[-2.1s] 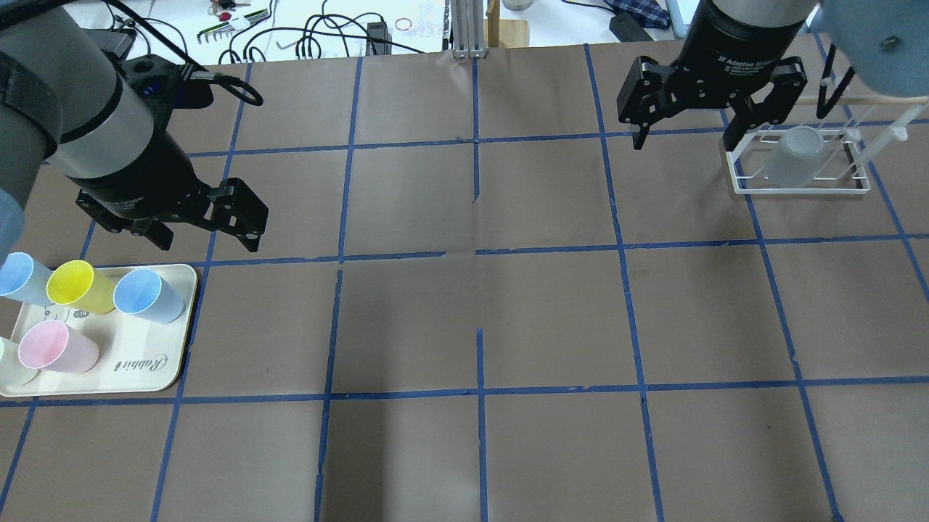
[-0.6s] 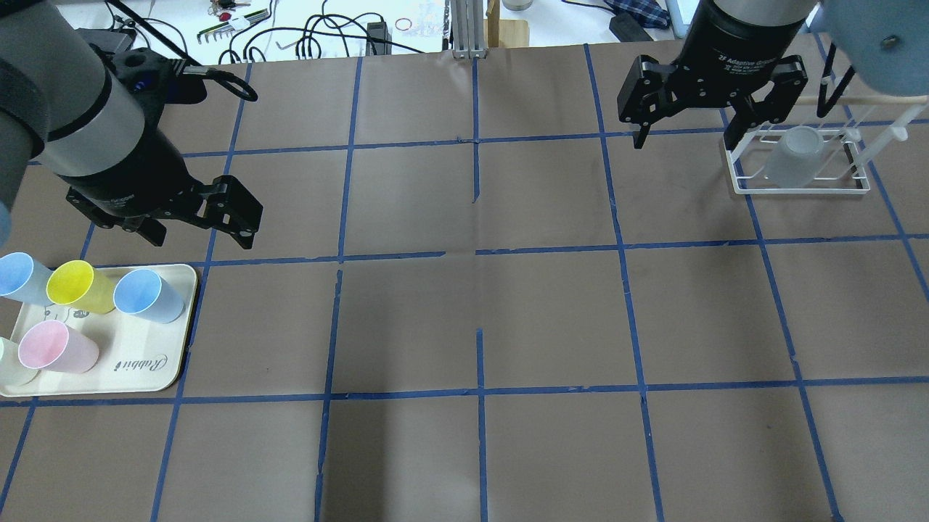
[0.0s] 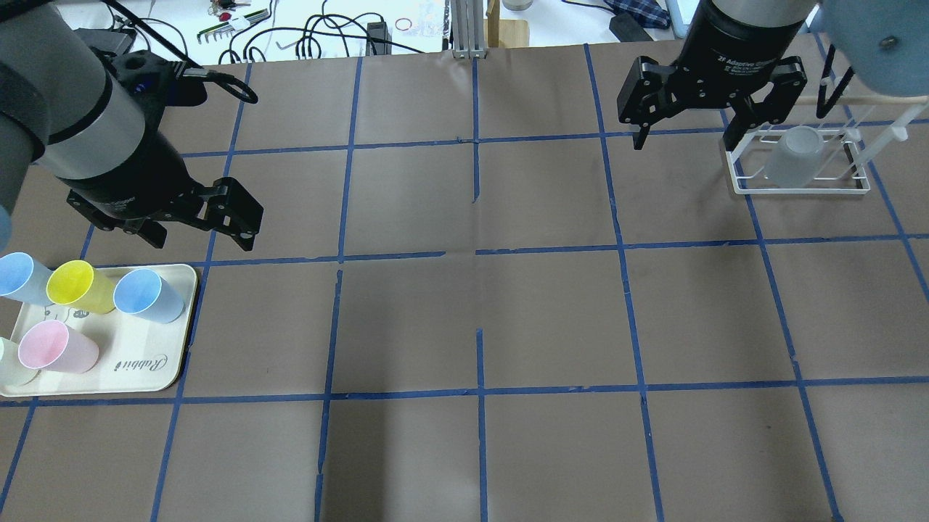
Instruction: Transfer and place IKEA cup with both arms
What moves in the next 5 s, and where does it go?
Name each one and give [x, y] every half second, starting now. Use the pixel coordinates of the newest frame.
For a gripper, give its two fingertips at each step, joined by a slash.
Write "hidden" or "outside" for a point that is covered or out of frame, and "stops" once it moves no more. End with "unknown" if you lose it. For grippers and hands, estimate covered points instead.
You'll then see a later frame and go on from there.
pale grey plastic cup: [794, 157] [794, 157] [794, 157] [794, 157] [794, 157] [794, 157] [794, 157] [794, 157] [798, 153] [807, 146] [807, 126]
robot's right gripper: [641, 142]/[723, 143] [640, 142]/[722, 143] [640, 142]/[722, 143] [680, 117]/[760, 108] [738, 110]/[813, 93] [775, 126]/[844, 110] [774, 144]/[839, 129] [769, 151]/[830, 136] [778, 151]/[823, 140] [789, 133]/[835, 121] [792, 114]/[842, 102]

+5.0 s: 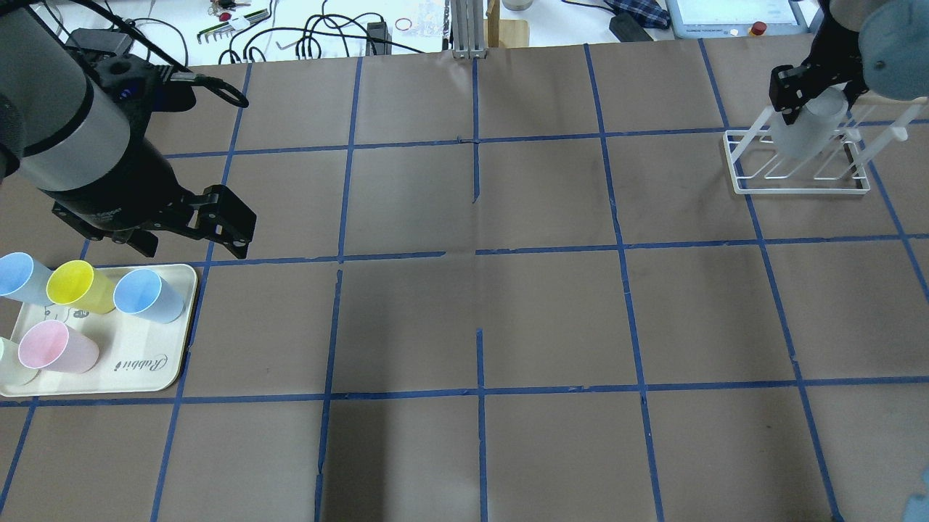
pale grey plastic cup: [807, 125] [748, 179] [680, 199] [621, 170] [573, 114] [499, 83] [432, 81] [408, 84] [401, 89] [375, 91] [333, 98]
robot's left gripper: [158, 249]/[240, 249] [165, 242]/[243, 236] [186, 235]/[257, 220] [243, 213]/[297, 177] [315, 162]/[340, 89] [354, 105]/[359, 8] [359, 68]/outside [380, 89]/outside [403, 65]/[405, 40] [399, 50]/[400, 46] [336, 56]/[337, 52]
robot's right gripper: [790, 116]/[840, 105] [735, 168]/[782, 169] [668, 183]/[708, 211] [620, 139]/[644, 191] [586, 79]/[598, 142] [513, 46]/[517, 113] [446, 46]/[448, 116] [428, 52]/[431, 122] [422, 56]/[425, 127] [431, 34]/[436, 135] [435, 27]/[439, 130]

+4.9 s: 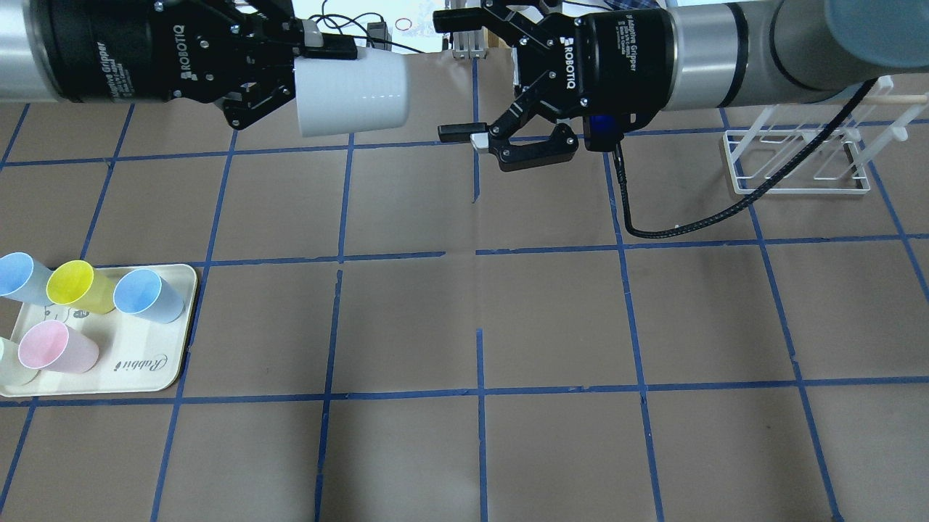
pale grey plastic cup: [351, 93] [271, 135] [200, 195] [134, 241] [110, 299] [105, 326] [109, 344] [111, 355] [115, 359] [121, 360] [125, 360]
robot's left gripper: [354, 54]/[355, 50] [282, 104]/[283, 101] [223, 184]/[226, 183] [162, 237]/[165, 237] [132, 294]/[135, 294] [127, 326]/[130, 327] [132, 342]/[134, 342] [134, 356]/[136, 356] [139, 360]/[141, 360] [142, 358]/[145, 359] [135, 358]/[152, 360]
robot's right gripper: [434, 28]/[439, 130] [433, 58]/[450, 160] [501, 210]/[561, 272] [618, 202]/[691, 219] [647, 142]/[723, 147] [635, 131]/[711, 130] [637, 135]/[714, 129] [632, 149]/[709, 144] stops

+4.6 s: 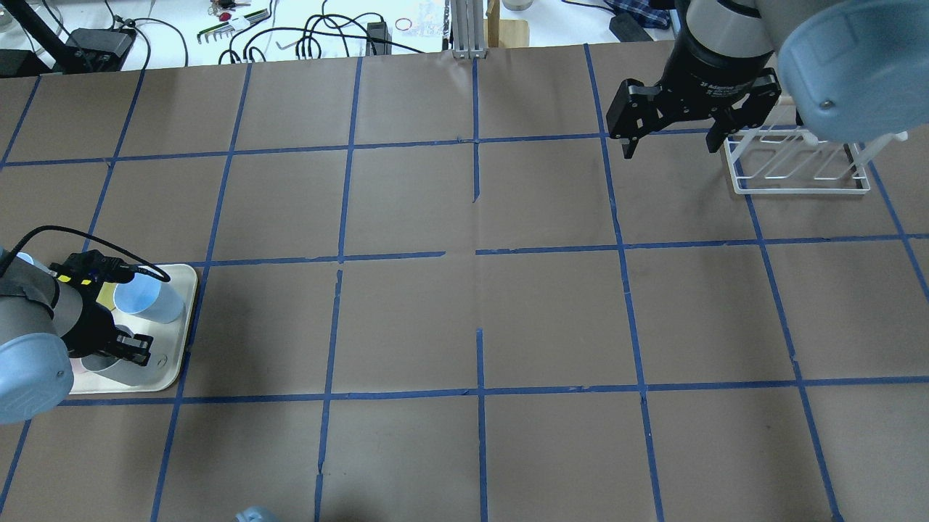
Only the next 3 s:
robot's left gripper: [143, 359]/[145, 359] [128, 356]/[155, 359] [101, 348]/[151, 354] [74, 310]/[133, 312] [62, 241]/[129, 241] [135, 195]/[207, 194] [186, 197]/[258, 199]

